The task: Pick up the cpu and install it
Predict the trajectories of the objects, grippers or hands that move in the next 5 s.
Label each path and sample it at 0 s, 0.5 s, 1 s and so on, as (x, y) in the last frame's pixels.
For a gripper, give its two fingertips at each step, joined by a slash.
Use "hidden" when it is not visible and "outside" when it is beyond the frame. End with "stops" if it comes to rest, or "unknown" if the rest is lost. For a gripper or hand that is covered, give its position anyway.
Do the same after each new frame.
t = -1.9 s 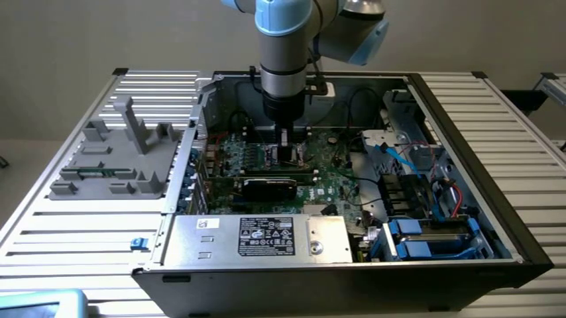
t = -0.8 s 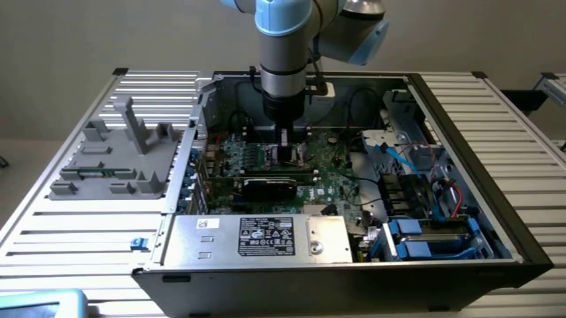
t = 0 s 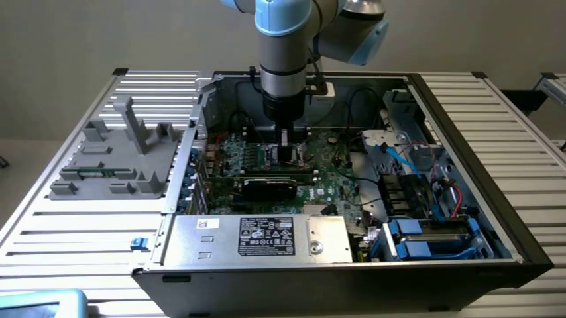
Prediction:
gripper: (285, 164)/(284, 148) (285, 164)/(284, 148) (285, 164)/(284, 148) (285, 164)/(284, 148) (285, 165)/(284, 147) (285, 165)/(284, 146) (285, 163)/(284, 144) (285, 156)/(285, 138) (286, 150)/(285, 132) (286, 142)/(286, 124) (286, 136)/(286, 117)

